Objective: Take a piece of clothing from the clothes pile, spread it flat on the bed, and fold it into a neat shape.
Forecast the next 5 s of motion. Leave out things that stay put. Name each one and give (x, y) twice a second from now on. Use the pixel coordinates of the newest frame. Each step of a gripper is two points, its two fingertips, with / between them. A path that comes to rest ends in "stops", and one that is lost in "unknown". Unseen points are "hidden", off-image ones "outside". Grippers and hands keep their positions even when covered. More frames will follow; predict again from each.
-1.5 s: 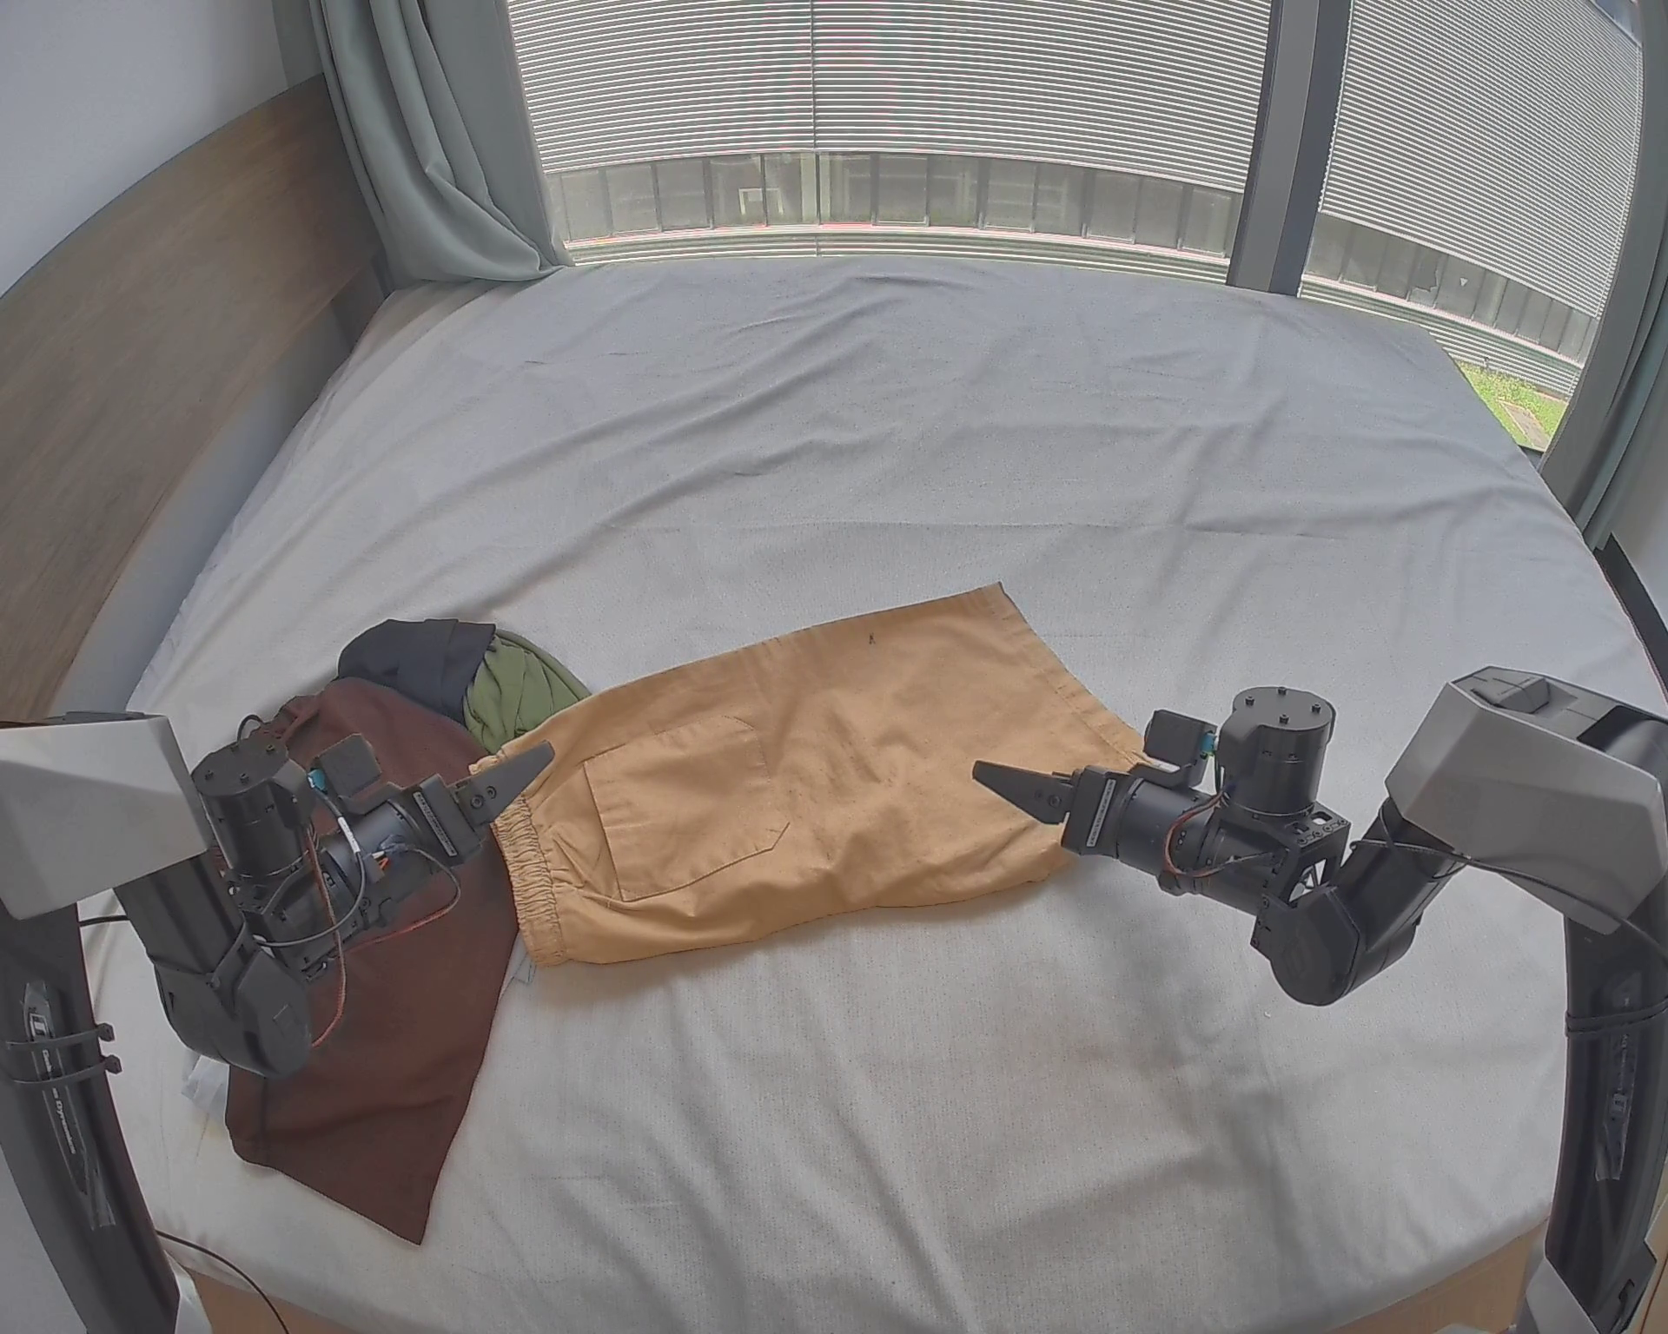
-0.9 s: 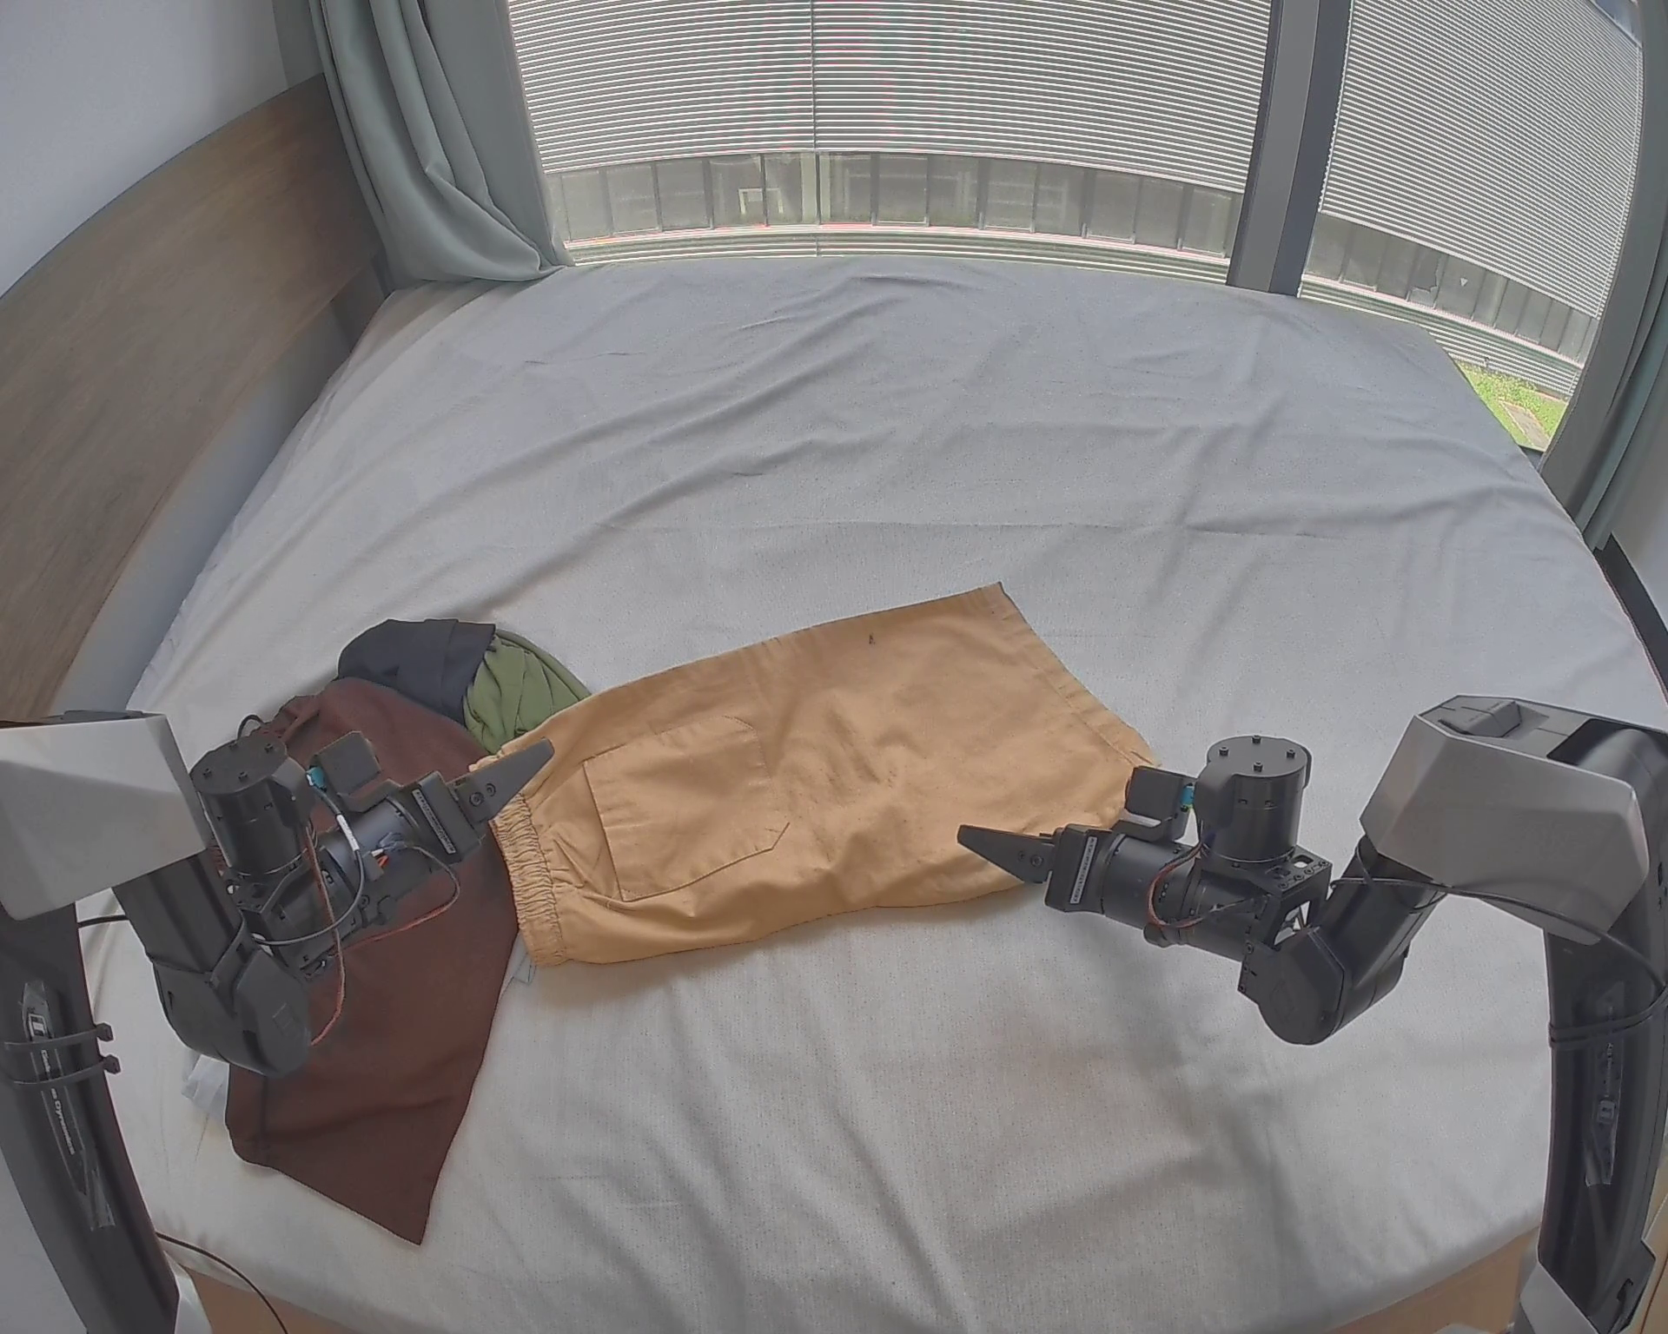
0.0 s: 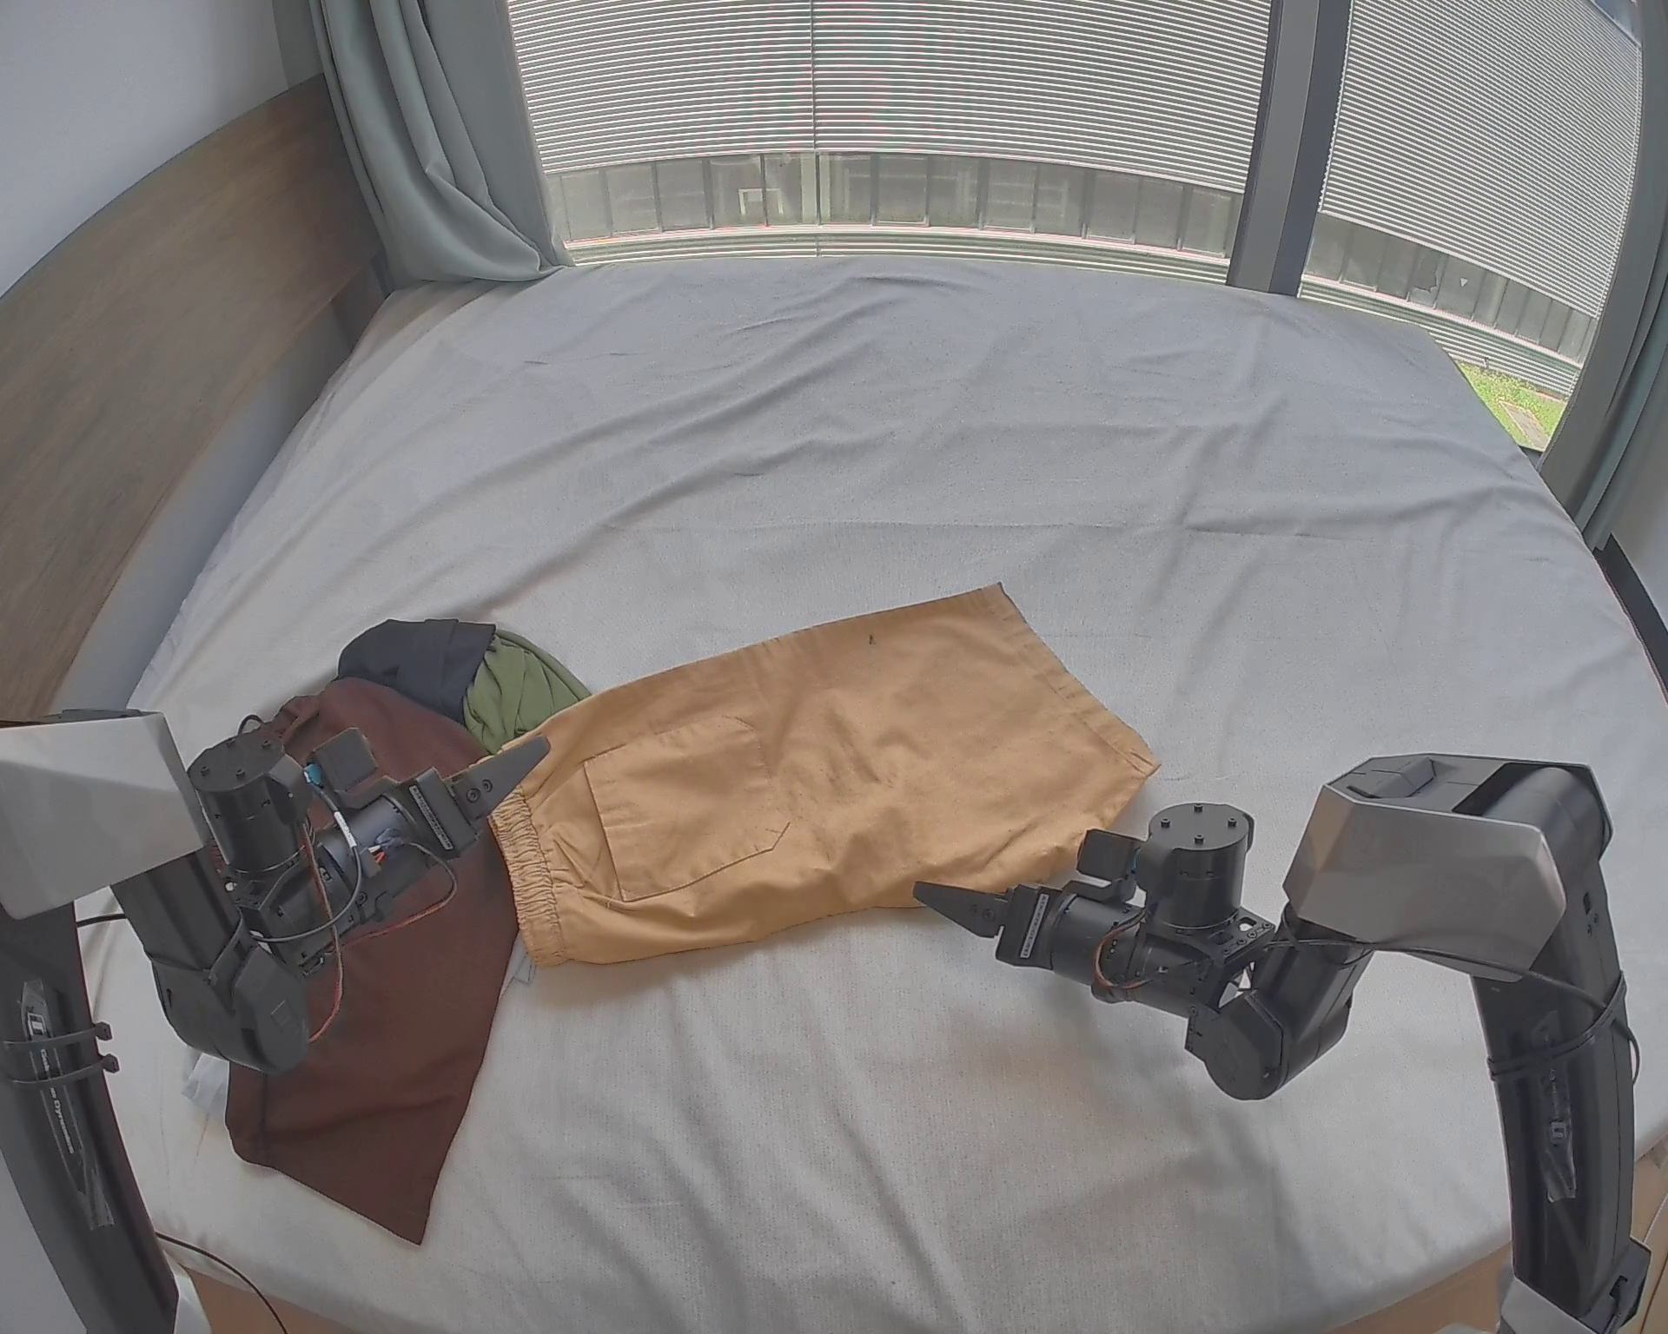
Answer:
tan shorts: (816, 776) (816, 776) (816, 776) (816, 776) (825, 789) (855, 825) (894, 880) (912, 911) (916, 923) stops
robot's left gripper: (478, 775)/(543, 748) (472, 772)/(537, 744) (471, 770)/(535, 742) (472, 772)/(536, 744) (474, 774)/(538, 746) (478, 770)/(542, 742) (480, 771)/(545, 755) (484, 759)/(551, 747) (499, 785)/(567, 787) (497, 790)/(565, 796) (511, 811)/(577, 827)
robot's right gripper: (920, 883)/(995, 896) (851, 852)/(926, 872) (832, 825)/(904, 852) (869, 828)/(912, 845) (895, 857)/(901, 859) (930, 886)/(937, 888) (987, 945)/(994, 946) (1011, 990)/(1019, 991) (992, 1025)/(1033, 1029) (956, 1095)/(1048, 1091) (952, 1073)/(1032, 1059)

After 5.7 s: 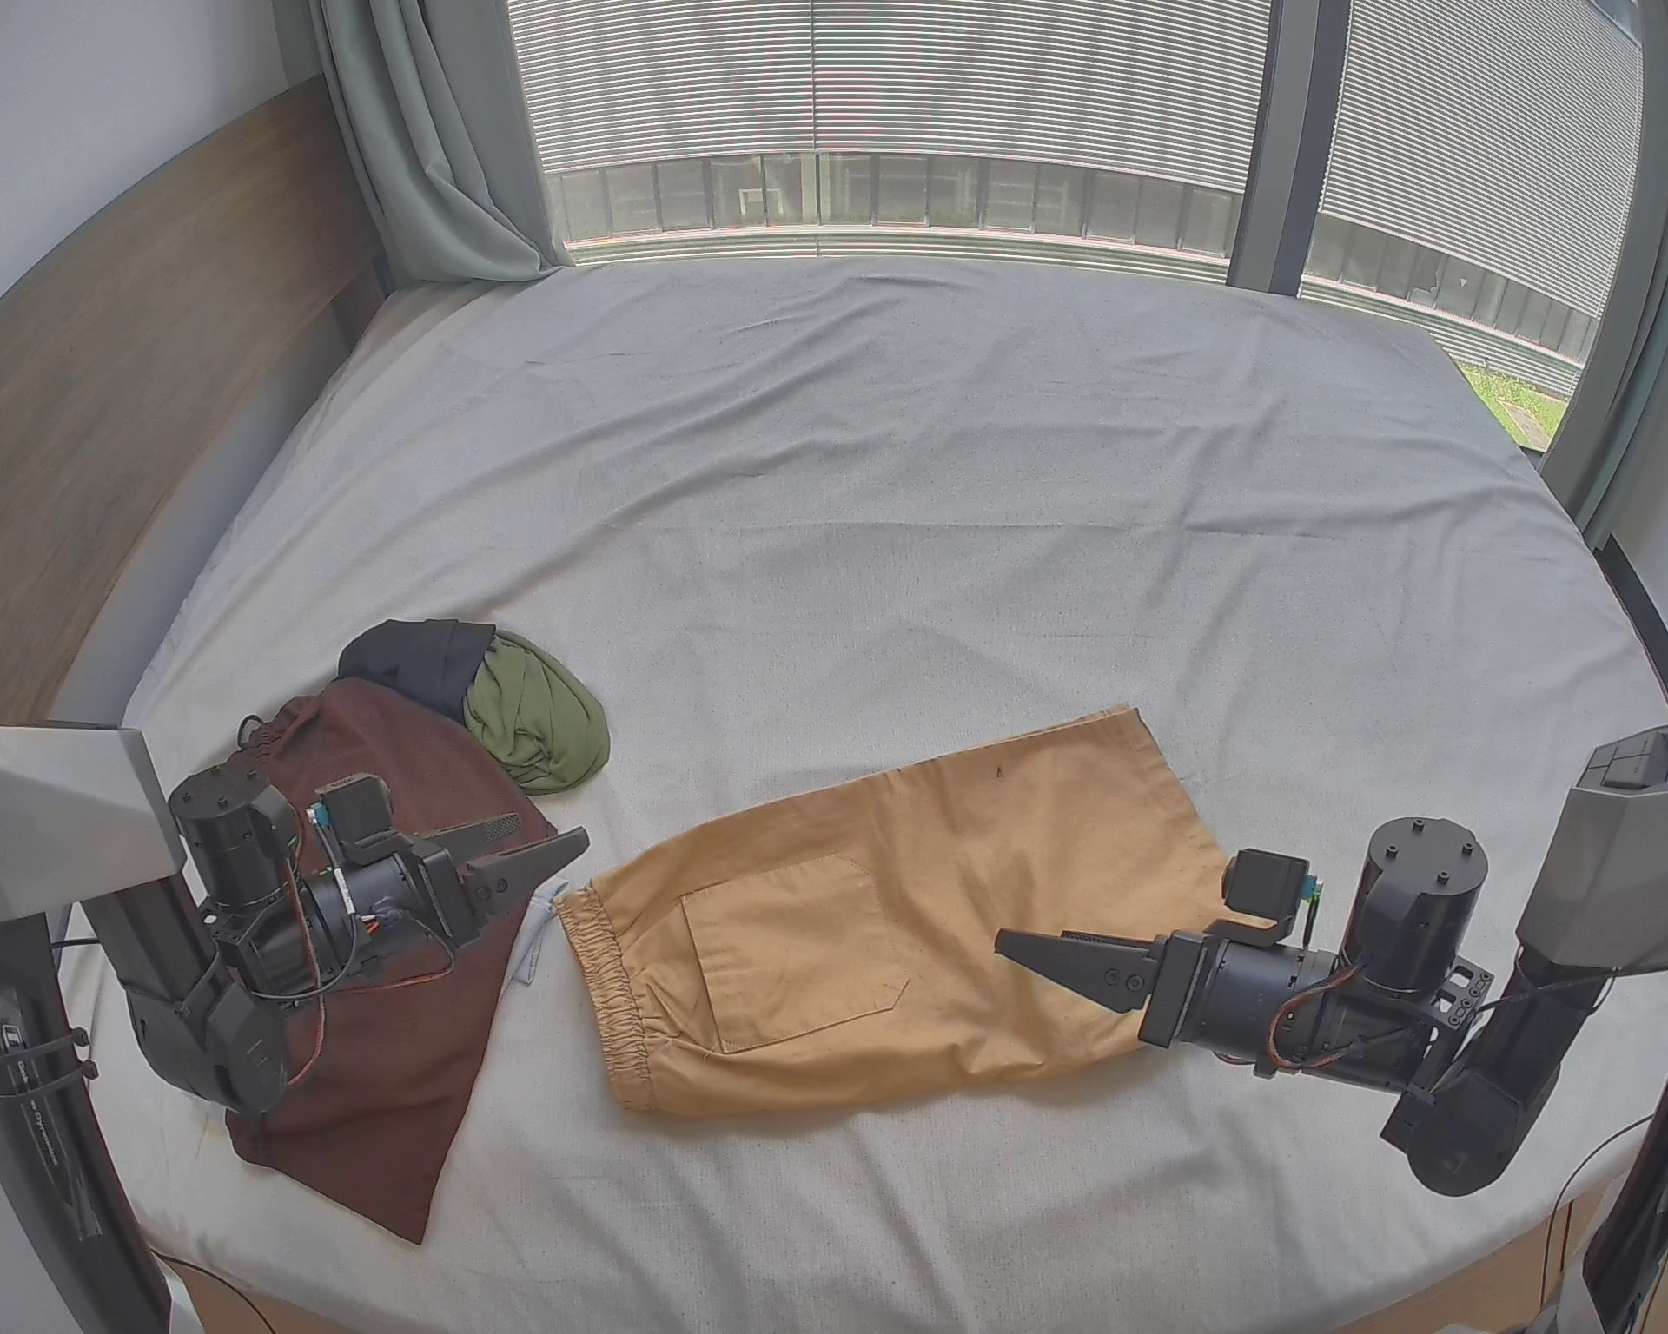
tan shorts: (917, 928) (917, 928) (917, 928) (917, 928) (917, 928) (917, 928) (917, 928) (917, 928) (917, 928) (915, 920) (872, 916)
robot's left gripper: (518, 824)/(583, 841) (523, 855)/(587, 874) (533, 886)/(597, 902) (555, 933)/(619, 947) (580, 983)/(645, 993) (601, 994)/(663, 985) (618, 1004)/(685, 993) (628, 994)/(701, 971) (662, 983)/(672, 980) (653, 963)/(662, 961) (595, 919)/(601, 916)

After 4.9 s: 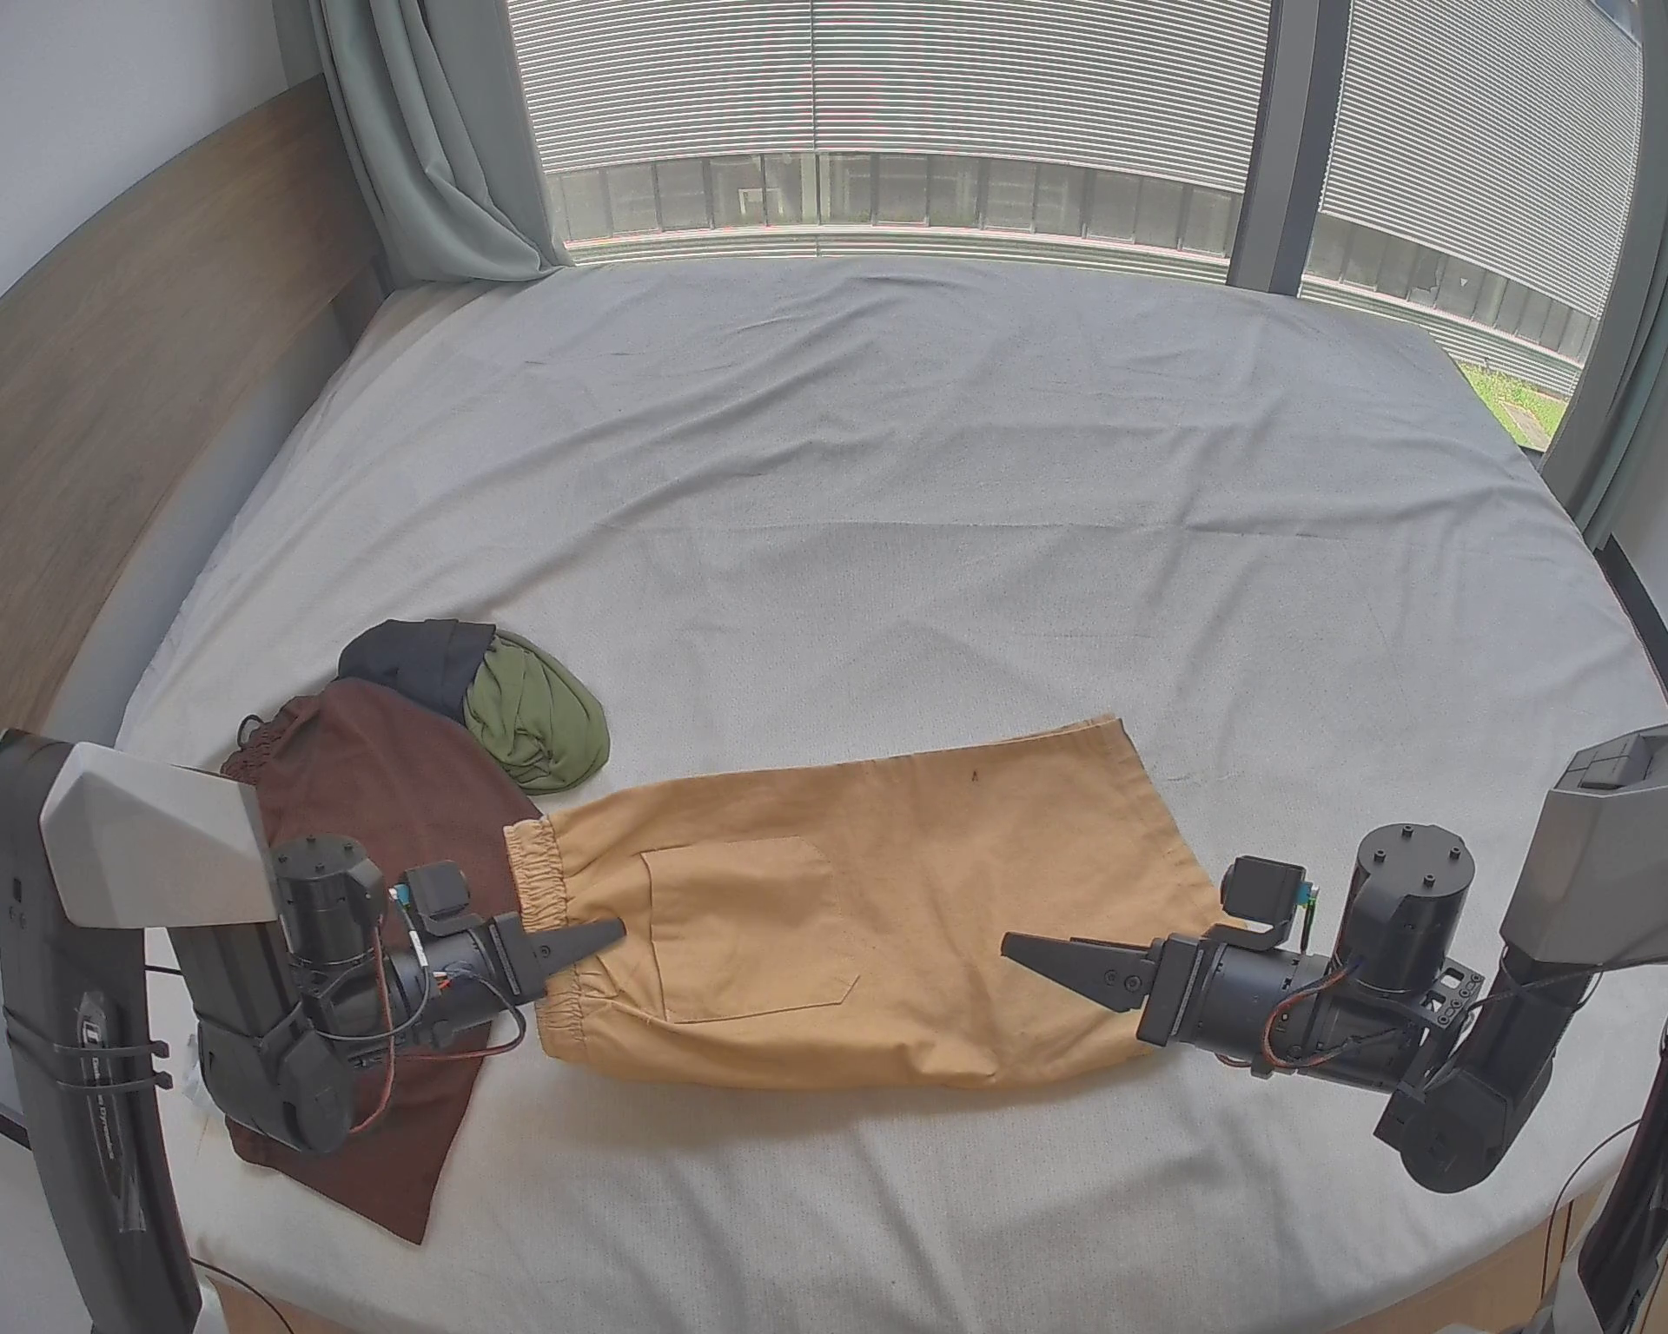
tan shorts: (884, 914) (826, 920) (804, 920) (781, 920) (787, 920) (815, 922) (848, 920) (882, 916) (913, 915) (937, 919) (944, 928)
robot's left gripper: (613, 932)/(620, 929) (547, 909)/(551, 906) (499, 890)/(503, 887) (497, 887)/(501, 883) (523, 870)/(527, 867) (597, 877)/(602, 876) (677, 862)/(683, 860) (774, 851)/(781, 849) (852, 842)/(858, 837) (917, 870)/(924, 867) (959, 904)/(966, 900)
robot's right gripper: (1008, 938)/(1072, 940) (1007, 941)/(1072, 943) (1007, 940)/(1071, 942) (1006, 943)/(1070, 944) (1001, 949)/(1066, 950) (1001, 949)/(1065, 949) (1004, 946)/(1068, 947) (1010, 926)/(1073, 929) (1018, 895)/(1080, 902) (1032, 848)/(1095, 862) (1032, 844)/(1095, 858)

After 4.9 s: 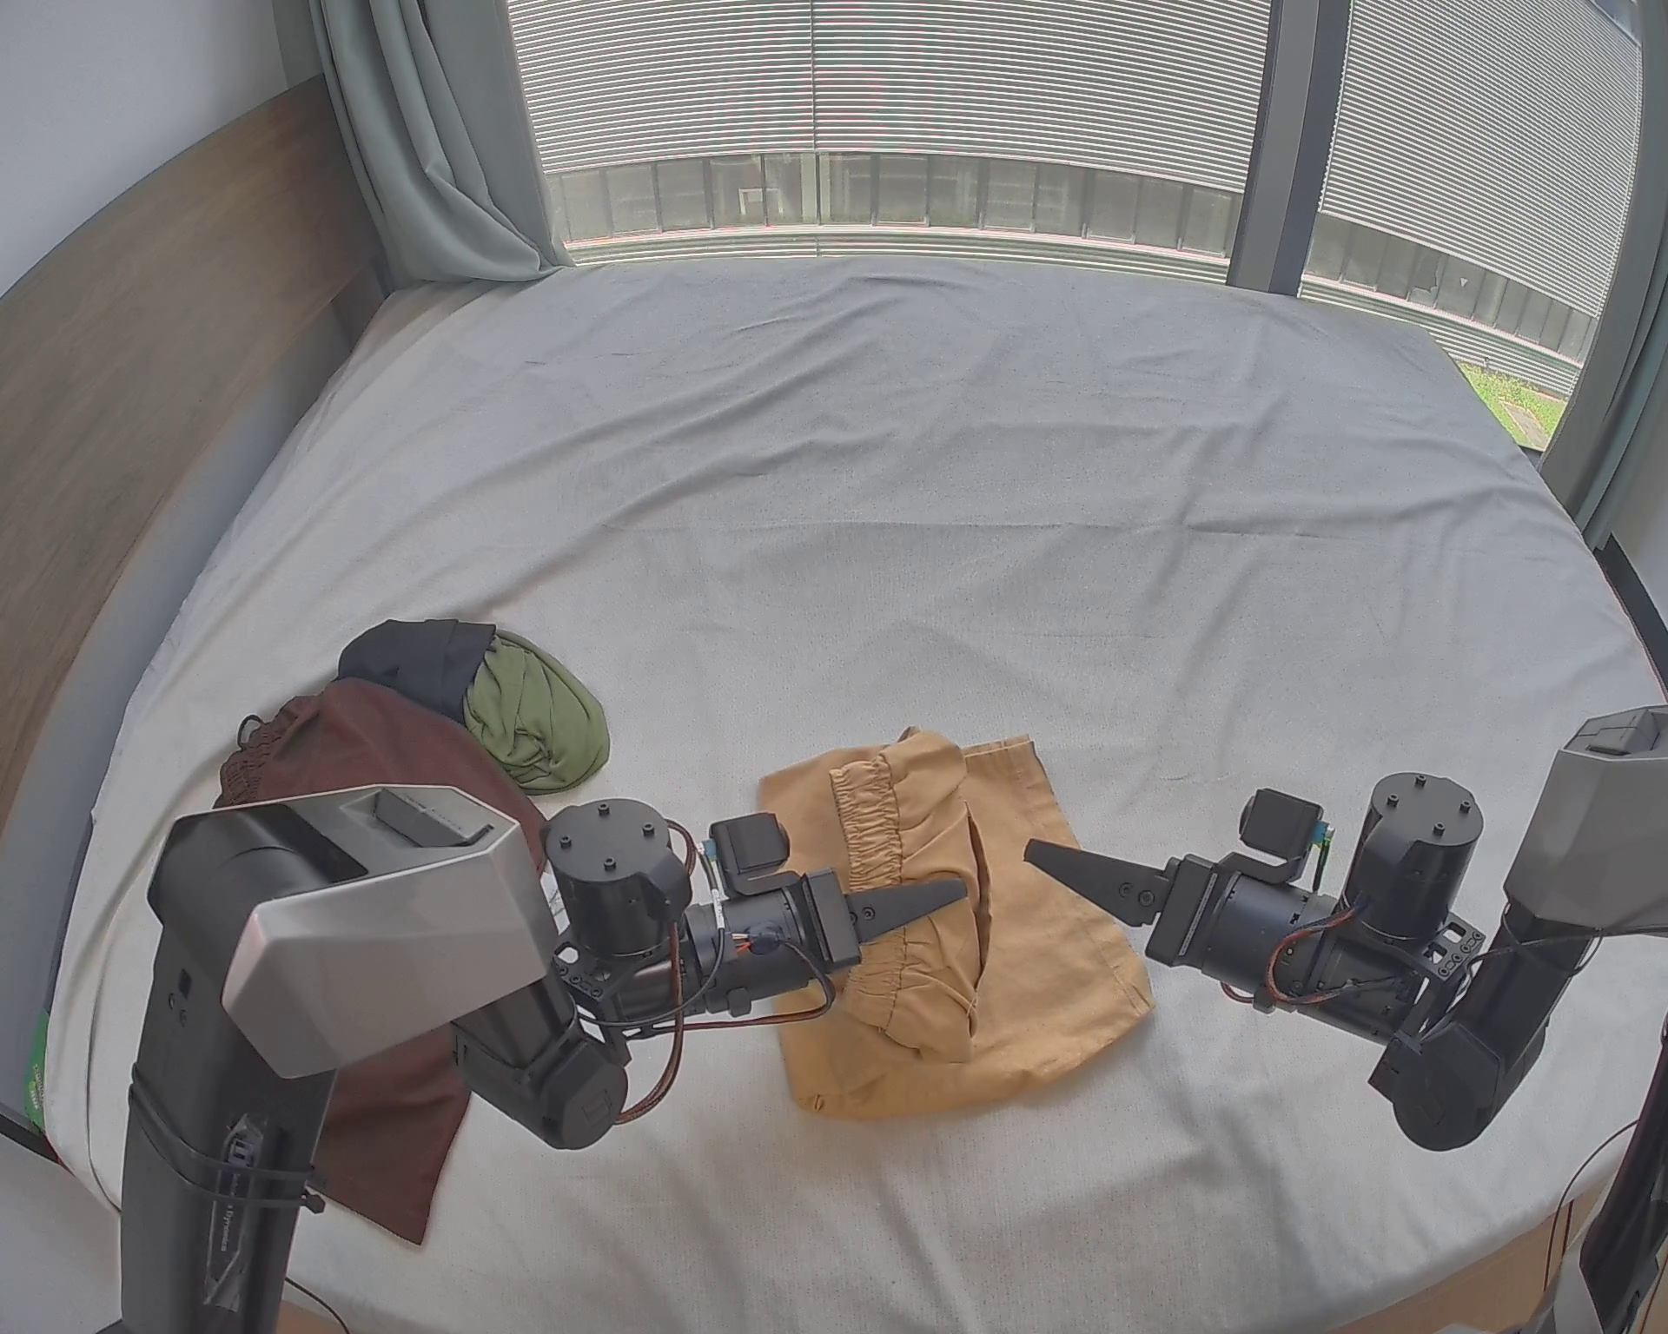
robot's left gripper: (954, 894)/(961, 891) (960, 917)/(967, 914) (945, 910)/(979, 893) (917, 907)/(977, 885) (900, 881)/(961, 859) (874, 866)/(933, 841) (842, 871)/(903, 853) (780, 868)/(835, 861) (656, 849)/(710, 876) (525, 821)/(587, 911) (467, 853)/(534, 949)
robot's right gripper: (1032, 844)/(1095, 858) (1031, 846)/(1094, 859) (1032, 844)/(1094, 858) (1031, 850)/(1094, 864) (1009, 913)/(1076, 923) (1019, 1001)/(1093, 998) (1025, 1034)/(1102, 1027) (1021, 1027)/(1098, 1018) (1020, 1008)/(1095, 998) (1015, 1003)/(1091, 992) (1003, 1008)/(1080, 994)

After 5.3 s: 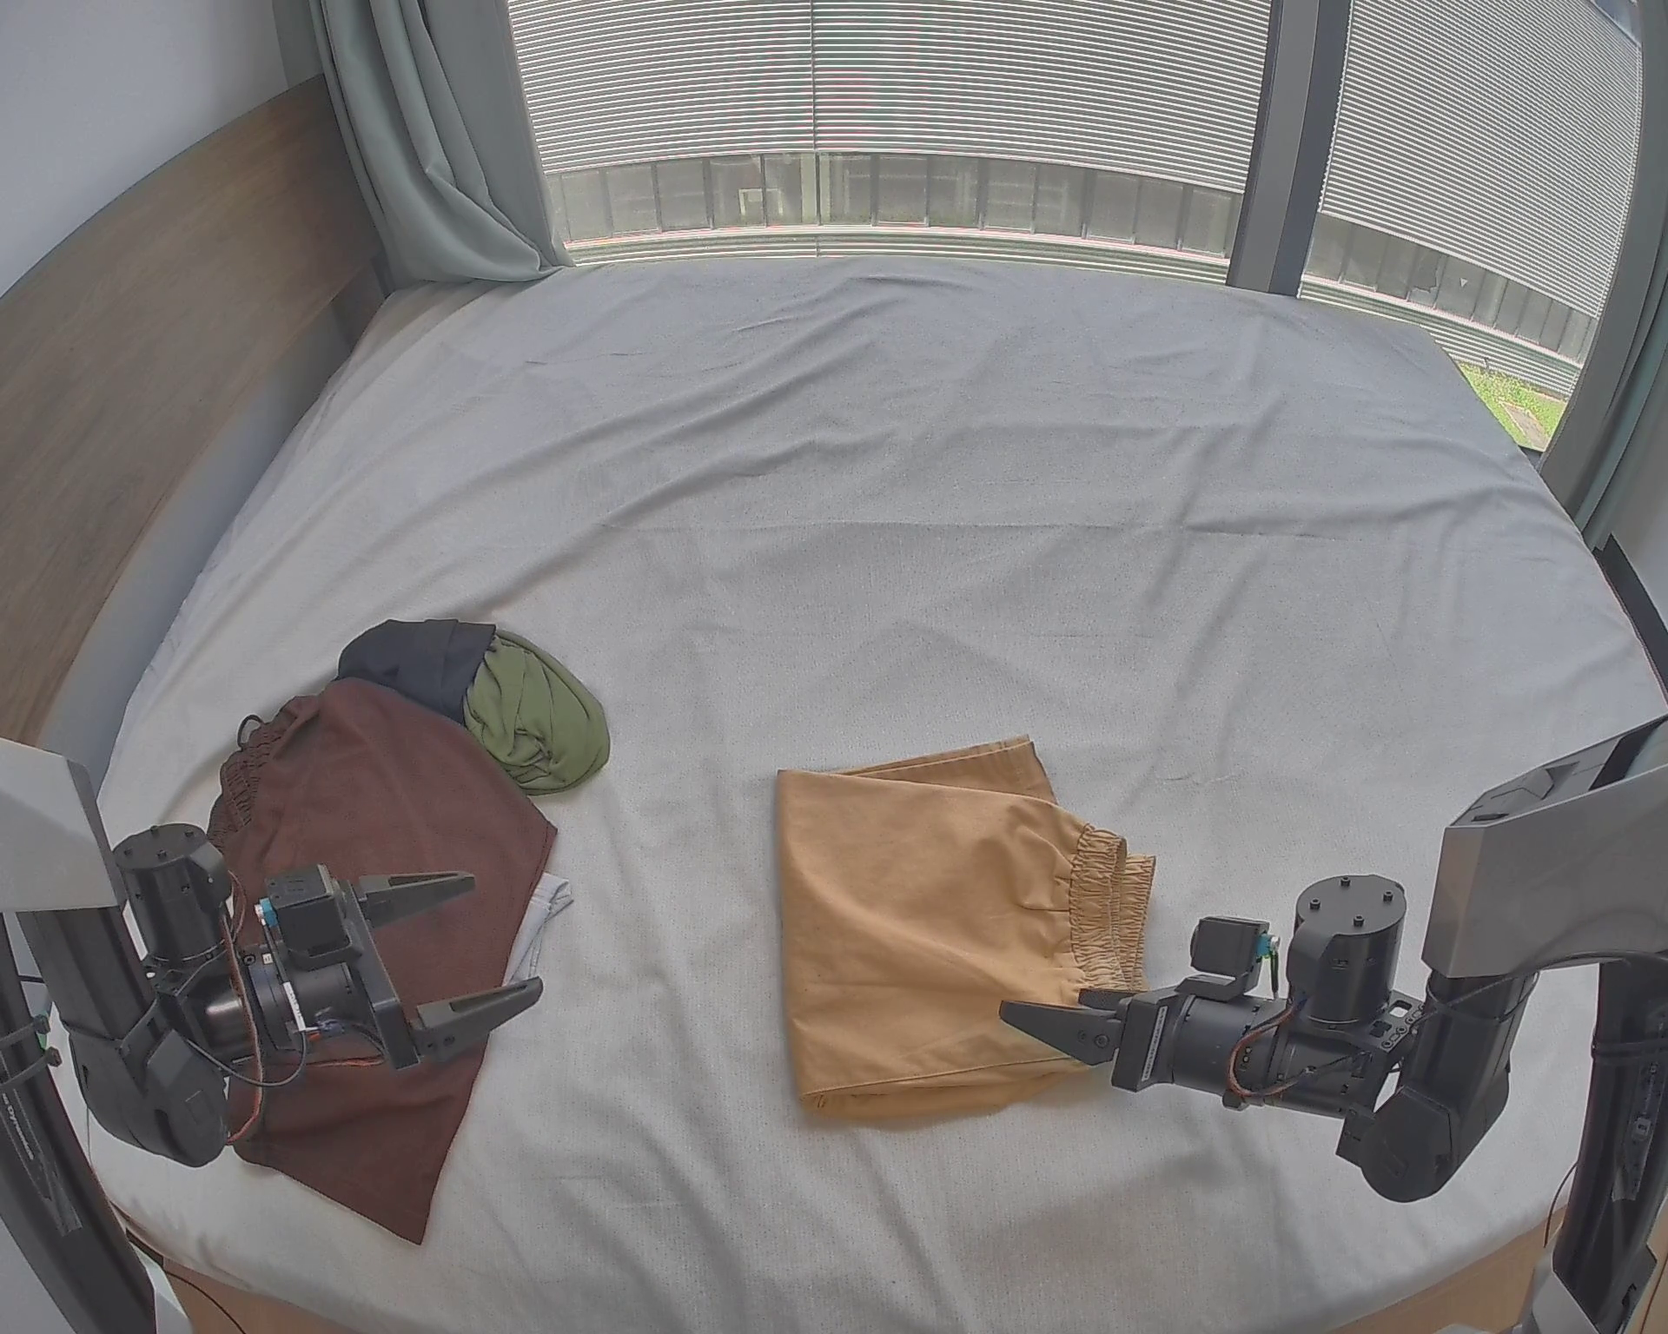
tan shorts: (954, 933) (954, 933) (954, 933) (954, 933) (954, 933) (954, 933) (954, 931) (950, 925) (946, 919) (942, 913) (933, 893)
robot's left gripper: (474, 885)/(537, 987) (481, 911)/(543, 1013) (487, 920)/(548, 1024) (489, 924)/(547, 1031) (487, 922)/(545, 1030) (488, 922)/(546, 1031) stops
robot's right gripper: (1005, 1003)/(1081, 990) (1032, 981)/(1111, 974) (1062, 994)/(1141, 985) (1056, 1012)/(1135, 1004) (1023, 995)/(1099, 997) (1023, 991)/(1090, 992) (1049, 993)/(1065, 993) (1048, 992)/(1065, 992) (1034, 968)/(1050, 967) (1026, 926)/(1043, 926) (1000, 881)/(1016, 882)

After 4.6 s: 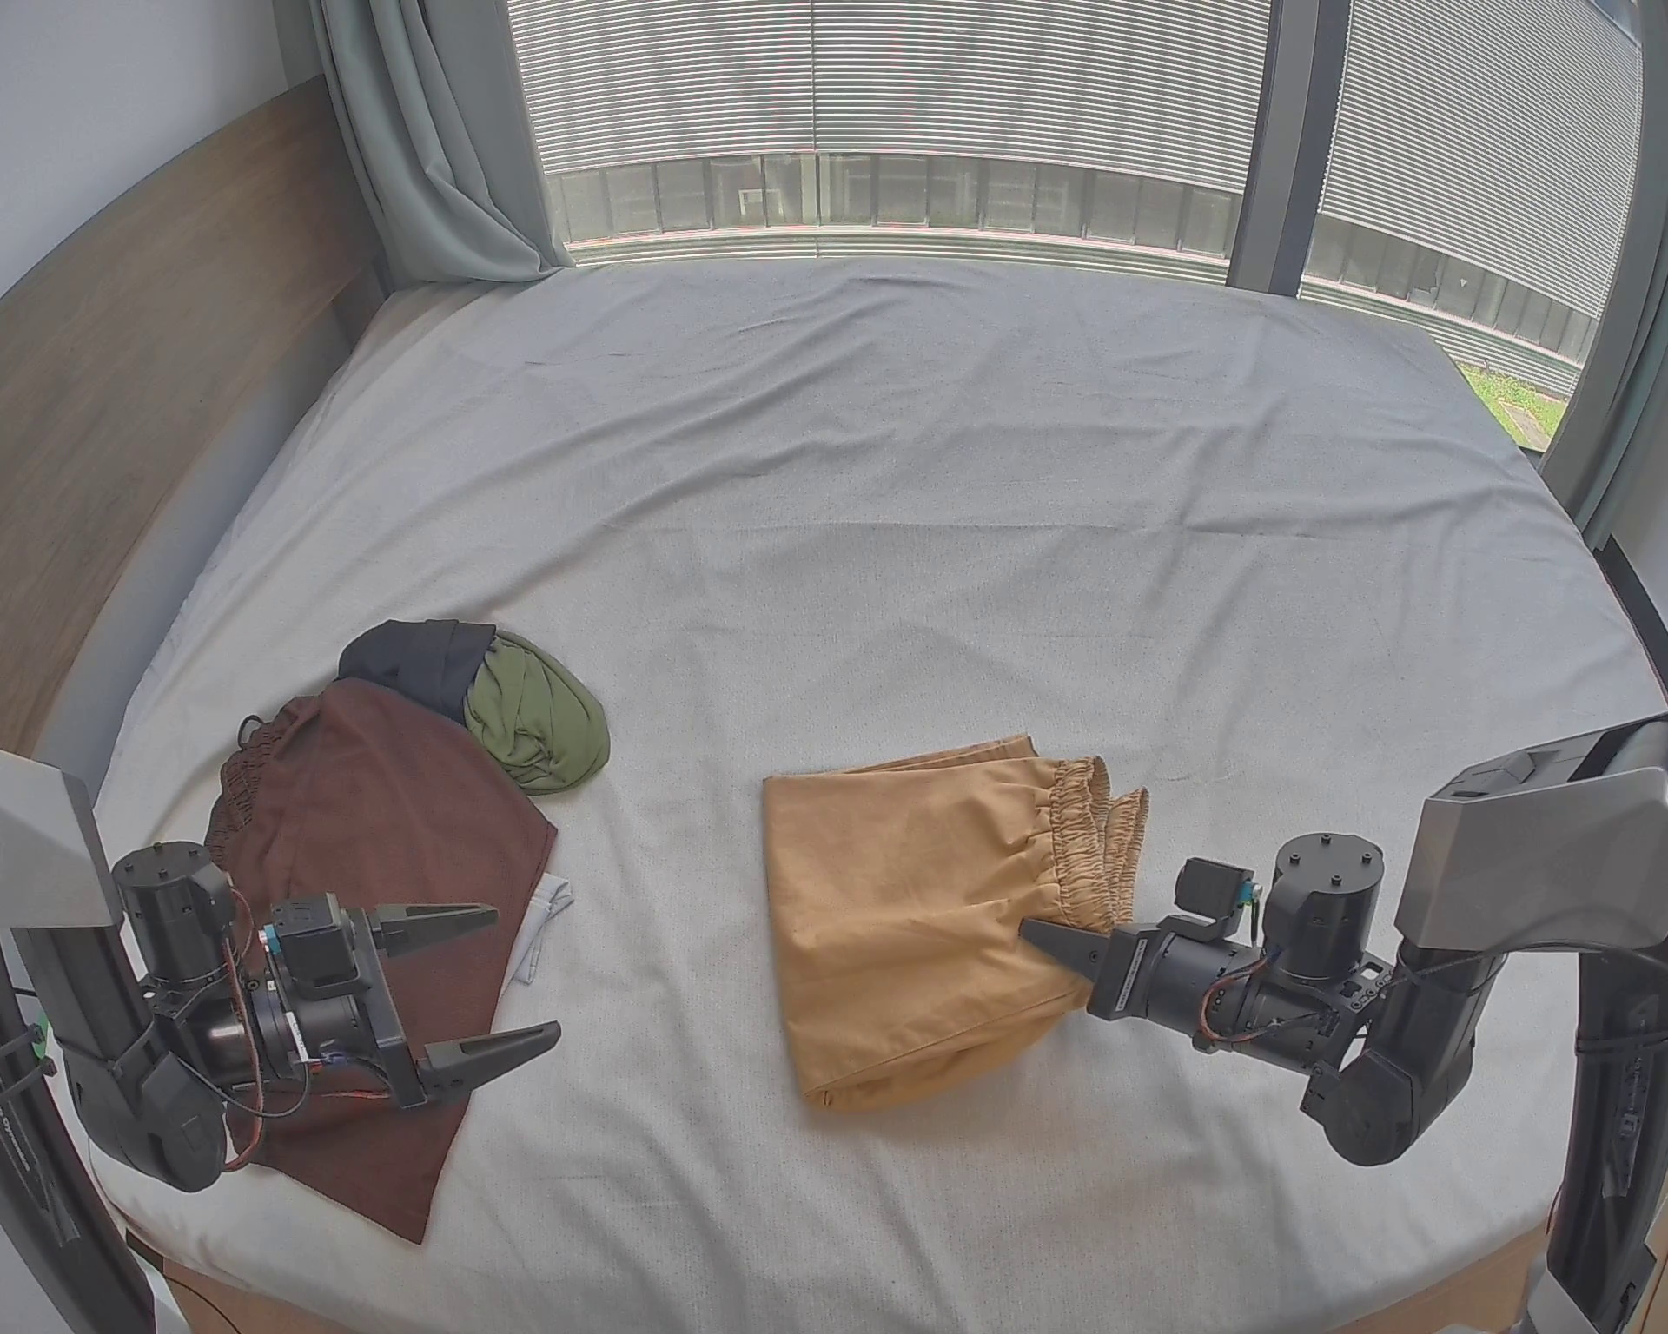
tan shorts: (941, 912) (930, 888) (923, 834) (909, 791) (889, 711) (869, 653) (858, 608) (854, 602) (855, 627) (854, 618) (852, 610)
robot's right gripper: (1025, 920)/(1041, 920) (992, 864)/(1008, 866) (983, 781)/(998, 784) (964, 722)/(978, 725) (944, 633)/(956, 638) (919, 576)/(932, 583) (908, 539)/(920, 548) (899, 519)/(911, 528) (898, 568)/(910, 577) (897, 484)/(908, 494) (894, 542)/(905, 553)

